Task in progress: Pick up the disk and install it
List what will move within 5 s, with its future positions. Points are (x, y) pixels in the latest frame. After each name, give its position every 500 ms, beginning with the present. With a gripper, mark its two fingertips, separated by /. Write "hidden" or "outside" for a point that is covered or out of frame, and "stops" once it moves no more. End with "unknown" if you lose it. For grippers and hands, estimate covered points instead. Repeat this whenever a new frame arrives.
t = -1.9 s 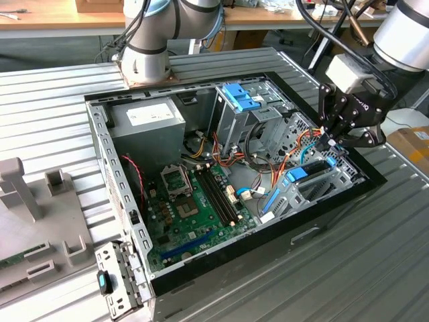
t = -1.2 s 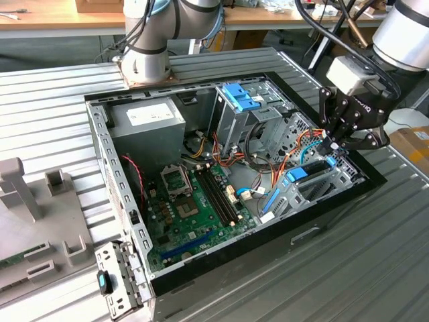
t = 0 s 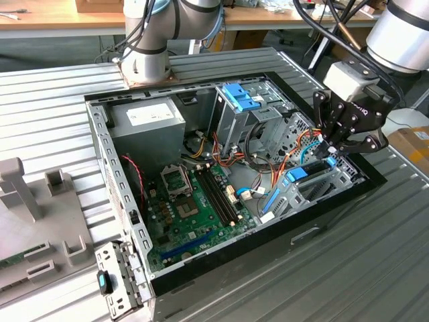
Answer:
gripper: (323, 155)/(323, 155) (322, 155)/(323, 155) (321, 156)/(321, 156) (321, 156)/(321, 156) (320, 156)/(321, 156) (316, 151)/(324, 160) (315, 151)/(325, 159) (315, 149)/(325, 157) (313, 148)/(323, 156) (321, 144)/(330, 151) (315, 137)/(325, 144)

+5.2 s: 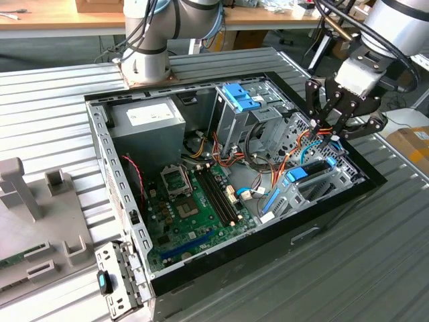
gripper: (316, 137)/(326, 143) (318, 132)/(328, 139) (321, 128)/(331, 134) (327, 126)/(336, 131) (328, 125)/(338, 131) (328, 125)/(338, 130) (328, 126)/(339, 130) (331, 125)/(342, 128) (332, 126)/(342, 129) stops

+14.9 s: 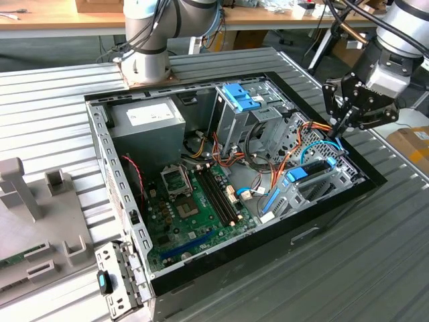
red and yellow power cable: (300, 142) (300, 144) (300, 146) (298, 148) (298, 149) (297, 149) (297, 150) (296, 151) stops
blue SATA cable: (315, 148) (315, 148) (313, 149) (312, 152) (311, 153) (310, 154) (309, 155) (308, 157) stops
gripper: (335, 134)/(339, 135) (335, 137)/(339, 139) (330, 140)/(333, 141) (328, 143)/(332, 145) (328, 146)/(332, 147) (325, 147)/(329, 149) (324, 150)/(328, 152) (324, 151)/(328, 153) (323, 152)/(327, 154) stops

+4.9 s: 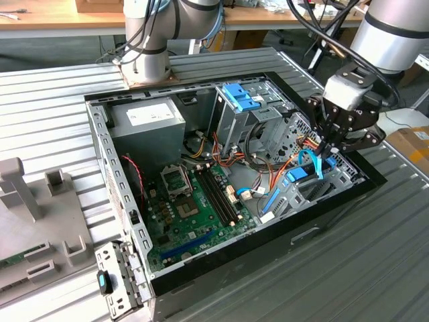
gripper: (322, 154)/(326, 156) (320, 156)/(324, 158) (317, 158)/(320, 160) (315, 156)/(318, 159) (315, 157)/(317, 160) stops

